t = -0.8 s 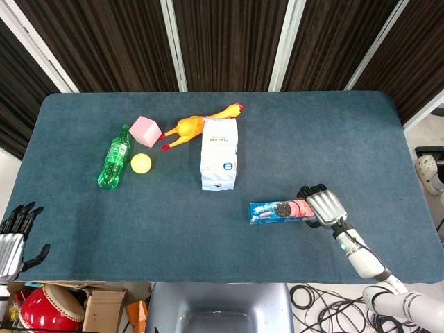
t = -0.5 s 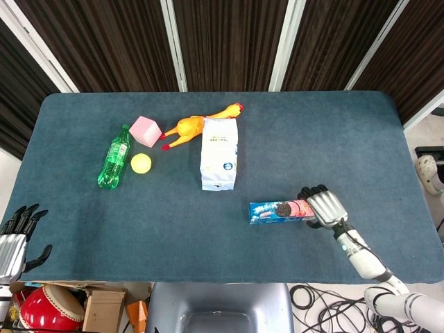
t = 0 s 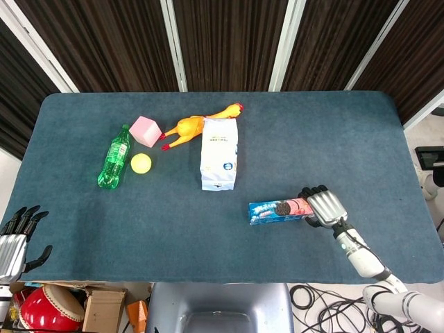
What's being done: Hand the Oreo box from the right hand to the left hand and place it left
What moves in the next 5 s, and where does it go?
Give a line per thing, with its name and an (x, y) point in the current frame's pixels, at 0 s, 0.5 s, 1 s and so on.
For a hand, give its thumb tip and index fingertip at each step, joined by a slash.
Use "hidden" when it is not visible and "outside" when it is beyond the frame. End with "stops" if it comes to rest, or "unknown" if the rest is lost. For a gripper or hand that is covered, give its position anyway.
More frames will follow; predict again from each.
blue and pink Oreo box: (282, 211) (278, 207) (245, 217) (208, 224) (198, 224) (200, 223) (200, 224) (198, 221) (182, 212) (153, 215) (130, 225)
left robot hand: (51, 246)/(49, 212) (57, 247)/(57, 213) (79, 247)/(83, 214) (125, 255)/(134, 214) (159, 258)/(167, 215) (179, 254)/(183, 215) (182, 248)/(186, 218) (176, 242)/(179, 217) (152, 230)/(155, 207) (119, 232)/(123, 209) (96, 242)/(99, 219)
right robot hand: (305, 219)/(298, 196) (302, 214)/(295, 194) (272, 219)/(262, 200) (238, 223)/(226, 202) (227, 221)/(216, 201) (227, 219)/(215, 199) (227, 219)/(215, 198) (227, 219)/(216, 198) (245, 209)/(231, 184) (283, 209)/(265, 181) (314, 216)/(297, 188)

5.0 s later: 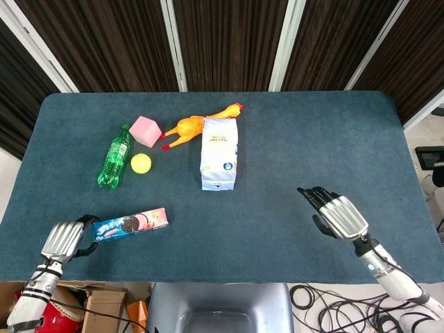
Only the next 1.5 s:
left robot hand: (96, 242)/(99, 219) (95, 239)/(98, 204) (71, 244)/(70, 204) (65, 253)/(65, 214)
right robot hand: (314, 216)/(297, 188) (316, 217)/(300, 190) (336, 231)/(323, 200) (368, 246)/(370, 208)

